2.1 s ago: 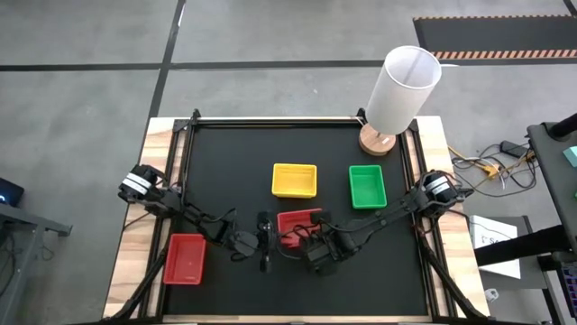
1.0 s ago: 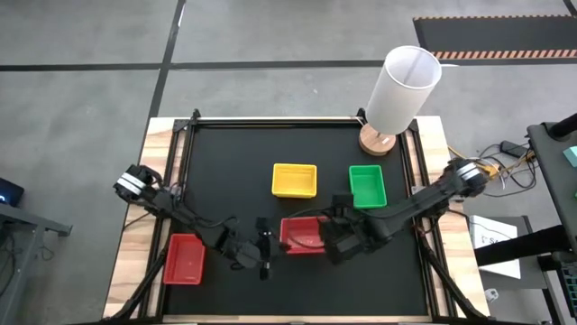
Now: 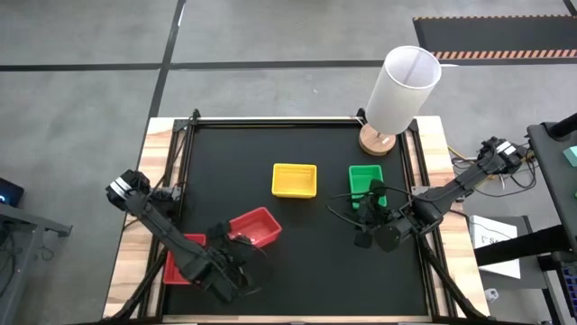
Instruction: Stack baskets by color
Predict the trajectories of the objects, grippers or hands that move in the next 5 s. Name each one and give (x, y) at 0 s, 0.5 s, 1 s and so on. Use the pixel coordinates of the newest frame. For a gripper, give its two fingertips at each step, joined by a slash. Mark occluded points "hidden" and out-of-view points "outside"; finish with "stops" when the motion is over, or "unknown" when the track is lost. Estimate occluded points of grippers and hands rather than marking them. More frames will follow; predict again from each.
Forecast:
red plastic basket: (253, 230) (215, 248) (235, 245) (261, 239) (258, 240) (250, 235) (216, 241) (180, 260) (168, 260) (170, 256) (173, 256)
left gripper: (241, 242)/(243, 244) (207, 257)/(210, 258) (226, 254)/(229, 255) (250, 250)/(253, 252) (251, 250)/(254, 252) (243, 247)/(246, 249) (214, 252)/(216, 254) (185, 267)/(188, 267) (176, 266)/(179, 266) (178, 264)/(182, 263) (183, 265)/(192, 261)

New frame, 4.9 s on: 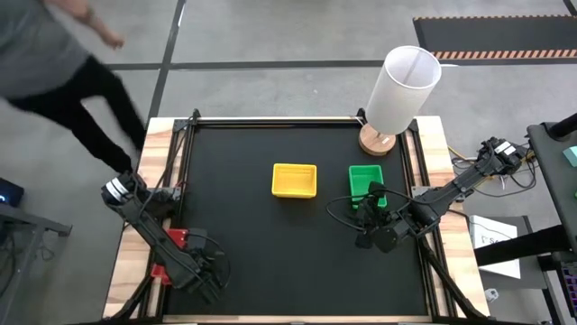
red plastic basket: (172, 256) (178, 256) (183, 256) stops
left gripper: (177, 267)/(186, 262) (210, 258)/(215, 257) (243, 249)/(244, 253) (254, 233)/(254, 239) (234, 208)/(234, 211) (223, 194)/(223, 195) (227, 197)/(227, 198) (230, 200)/(230, 201) stops
right gripper: (352, 220)/(360, 208) (342, 221)/(347, 211) (332, 222)/(333, 214) (334, 215)/(333, 210) (352, 199)/(352, 195) (364, 190)/(364, 187) (365, 192)/(365, 189) stops

